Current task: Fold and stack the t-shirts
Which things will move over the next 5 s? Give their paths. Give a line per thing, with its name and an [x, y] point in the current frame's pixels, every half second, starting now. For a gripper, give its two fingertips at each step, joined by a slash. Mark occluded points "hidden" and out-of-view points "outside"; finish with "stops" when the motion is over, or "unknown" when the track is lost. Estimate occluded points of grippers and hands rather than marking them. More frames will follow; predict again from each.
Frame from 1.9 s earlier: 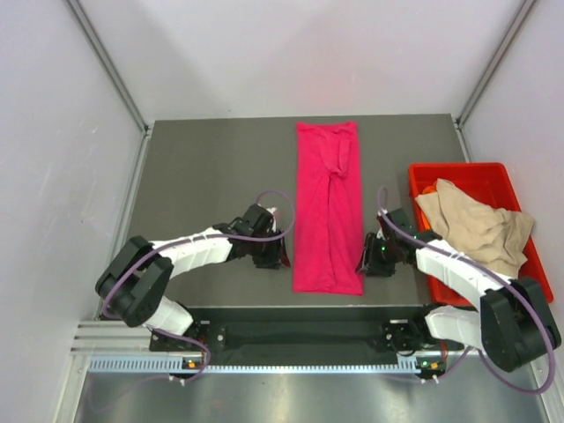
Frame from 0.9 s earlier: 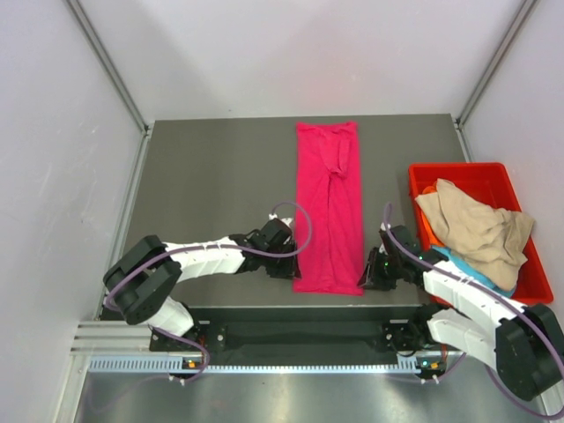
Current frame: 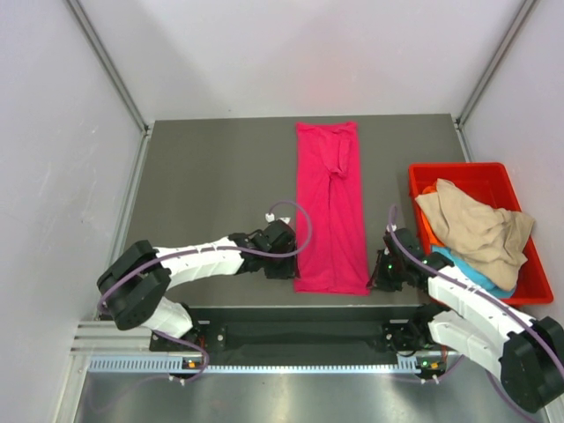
robot's left gripper: [288, 278]/[299, 277] [293, 286]/[298, 286] [290, 285]/[290, 285] [285, 286]/[291, 285] [290, 292]/[299, 291] [296, 295]/[296, 295] [289, 294]/[299, 292] [293, 294]/[300, 292] [288, 290]/[295, 288] [292, 291]/[296, 290] [296, 290]/[296, 290]
robot's right gripper: [369, 286]/[369, 286] [369, 285]/[369, 285] [369, 285]/[369, 285] [368, 285]/[368, 285] [363, 291]/[367, 292] [366, 295]/[366, 295] stops

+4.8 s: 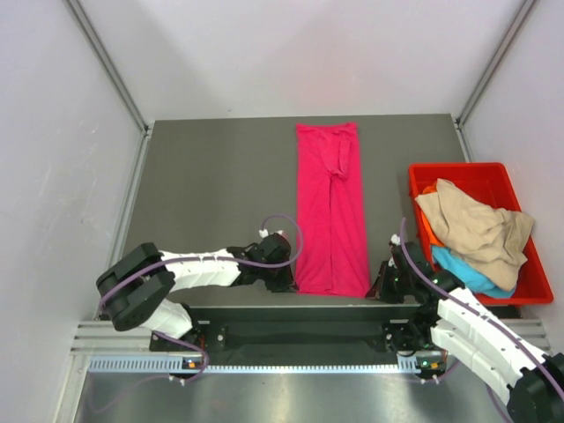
pink t-shirt: [330, 211] [330, 214] [330, 210] [330, 196] [330, 185] [329, 180] stops
robot's left gripper: [297, 290]/[297, 290] [291, 293]/[291, 293] [295, 291]/[295, 291] [303, 234]/[303, 234] [303, 189]/[303, 189] [296, 180]/[296, 180] [298, 173]/[298, 173] [290, 173]/[292, 172] [308, 186]/[309, 185] [304, 183]/[306, 182] [306, 172]/[308, 172]
robot's right gripper: [368, 296]/[368, 296] [369, 293]/[369, 293] [372, 286]/[372, 286] [362, 240]/[362, 240] [368, 196]/[368, 196] [360, 176]/[360, 176] [359, 176]/[359, 176] [360, 171]/[363, 172] [353, 185]/[353, 185] [349, 184]/[349, 184] [349, 171]/[349, 171]

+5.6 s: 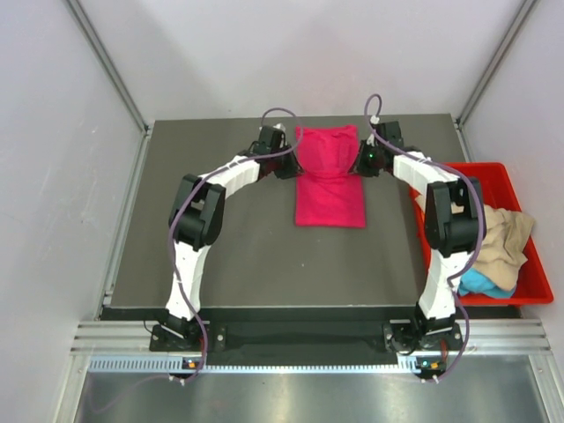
robot's left gripper: [302, 174]/[304, 173] [315, 179]/[317, 178] [315, 166]/[317, 165] [305, 173]/[307, 172] [306, 173]/[308, 172] [294, 172]/[296, 171] [290, 171]/[298, 168] [296, 176]/[305, 173] [297, 175]/[299, 174] [281, 191]/[291, 186] [292, 219]/[301, 215]
robot's right gripper: [348, 173]/[348, 173] [339, 177]/[339, 177] [339, 166]/[339, 166] [343, 170]/[343, 170] [332, 175]/[332, 175] [336, 175]/[337, 176] [345, 169]/[349, 170] [359, 177]/[364, 179] [367, 201]/[372, 203] [363, 215]/[369, 217] [361, 222]/[366, 223]

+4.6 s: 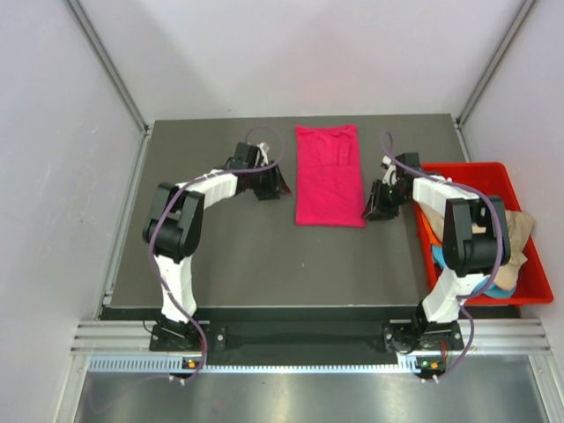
pink t-shirt: [330, 178] [330, 178] [330, 186] [331, 196] [332, 204] [332, 204] [332, 204] [332, 204] [332, 204] [332, 206] [333, 211]
robot's left gripper: [281, 198]/[291, 193] [293, 219]/[302, 215] [295, 229]/[295, 229] [289, 253]/[291, 253] [287, 256]/[295, 252] [294, 256]/[303, 252] [295, 255]/[302, 250] [296, 255]/[304, 251] [296, 257]/[305, 253] [296, 257]/[296, 257] [300, 272]/[300, 272]
robot's right gripper: [363, 217]/[368, 219] [361, 221]/[365, 223] [370, 235]/[370, 235] [373, 255]/[373, 255] [370, 256]/[376, 259] [370, 254]/[376, 258] [371, 250]/[376, 255] [370, 250]/[375, 255] [370, 251]/[375, 256] [372, 258]/[372, 258] [377, 261]/[377, 261]

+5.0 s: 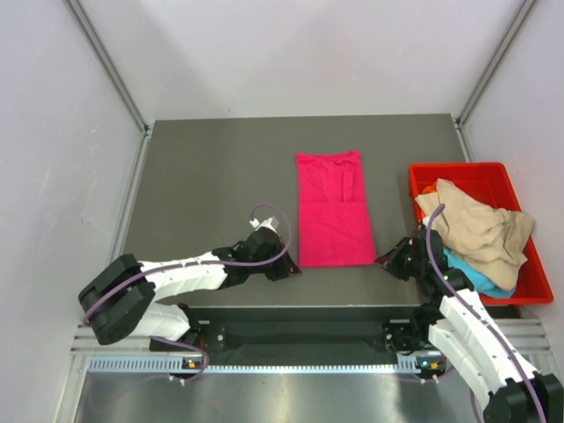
pink t-shirt: [333, 211] [334, 213] [334, 213] [334, 213] [334, 215] [334, 208] [334, 194] [334, 184] [332, 180] stops
robot's left gripper: [300, 272]/[300, 272] [291, 275]/[301, 271] [299, 271]/[309, 265] [302, 268]/[308, 265] [303, 266]/[303, 266] [308, 247]/[308, 247] [305, 186]/[305, 186] [307, 154]/[307, 154] [300, 156]/[300, 156] [302, 147]/[302, 147] [285, 147]/[297, 137]
robot's right gripper: [377, 261]/[377, 261] [377, 263]/[377, 263] [377, 264]/[377, 264] [376, 264]/[376, 264] [378, 266]/[378, 266] [381, 243]/[381, 243] [375, 184]/[375, 184] [369, 149]/[369, 149] [359, 149]/[359, 149] [360, 144]/[360, 144] [361, 148]/[368, 153]

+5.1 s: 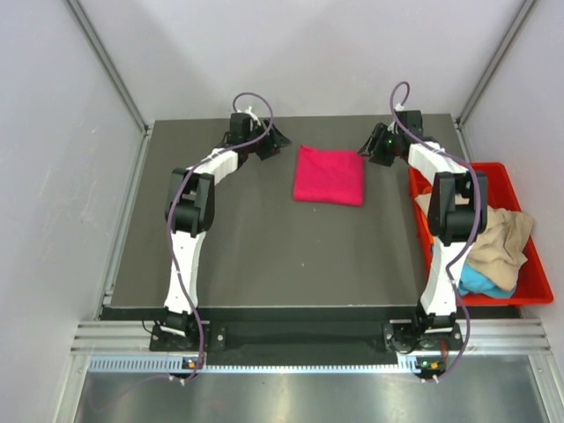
robot's left gripper: [281, 151]/[292, 143] [297, 169]/[304, 164] [297, 163]/[303, 159] [299, 153]/[304, 149] [301, 150]/[304, 147] [301, 150]/[304, 147] [301, 150]/[304, 147] [297, 153]/[303, 146] [286, 173]/[294, 168] [284, 174]/[292, 170] [291, 176]/[300, 171]
robot's right gripper: [359, 154]/[368, 160] [359, 171]/[366, 174] [362, 179]/[369, 181] [355, 161]/[364, 165] [368, 162]/[371, 164] [364, 157]/[374, 163] [362, 173]/[365, 175] [363, 174]/[368, 177] [366, 163]/[385, 173] [357, 163]/[378, 170] [357, 164]/[379, 171]

